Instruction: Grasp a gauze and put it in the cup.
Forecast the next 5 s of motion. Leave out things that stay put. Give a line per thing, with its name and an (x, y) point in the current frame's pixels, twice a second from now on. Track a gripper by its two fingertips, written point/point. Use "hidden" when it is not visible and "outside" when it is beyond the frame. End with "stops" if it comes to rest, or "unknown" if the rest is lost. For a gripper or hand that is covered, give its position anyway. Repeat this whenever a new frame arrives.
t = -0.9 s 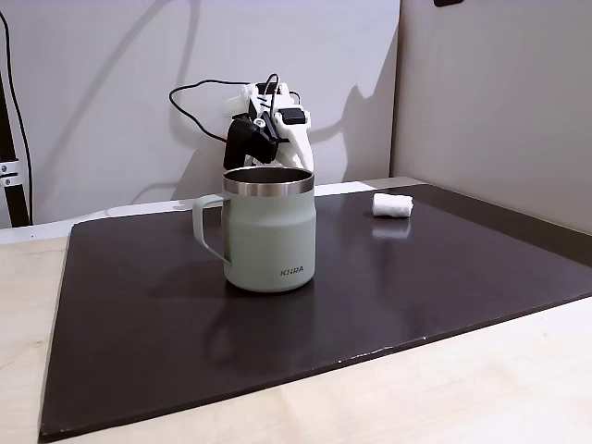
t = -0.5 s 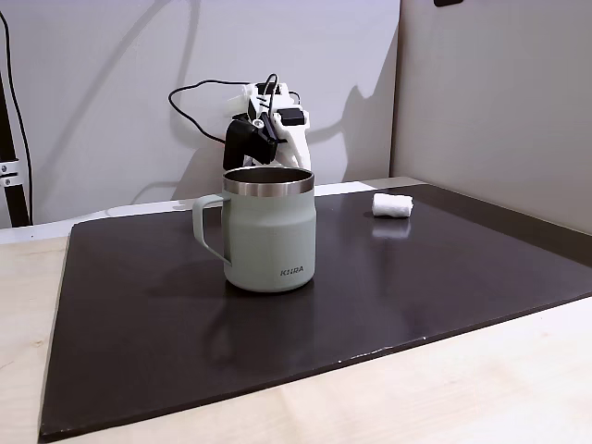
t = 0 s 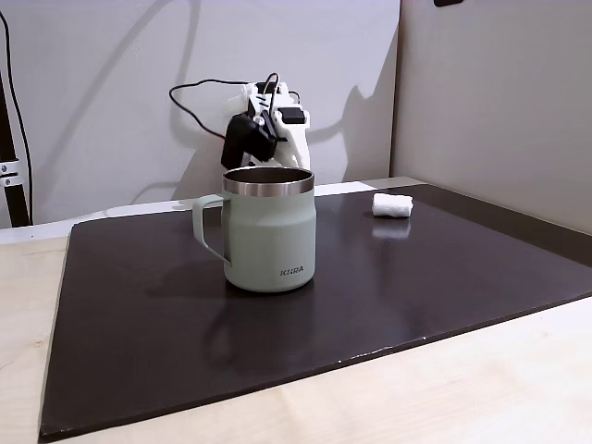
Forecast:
white gauze roll: (392, 205) (392, 205) (392, 205) (392, 205) (390, 205) (384, 206) (401, 165) (358, 73) (267, 89) (249, 127) hidden
white robot gripper: (300, 184)/(307, 179) (324, 133)/(330, 127) (341, 155)/(371, 151) (371, 182)/(399, 174) (377, 209)/(401, 196) (379, 216)/(393, 205) (396, 177)/(409, 168) (353, 85)/(370, 75) (255, 99)/(272, 90) (237, 137)/(258, 126) (238, 139)/(286, 109)

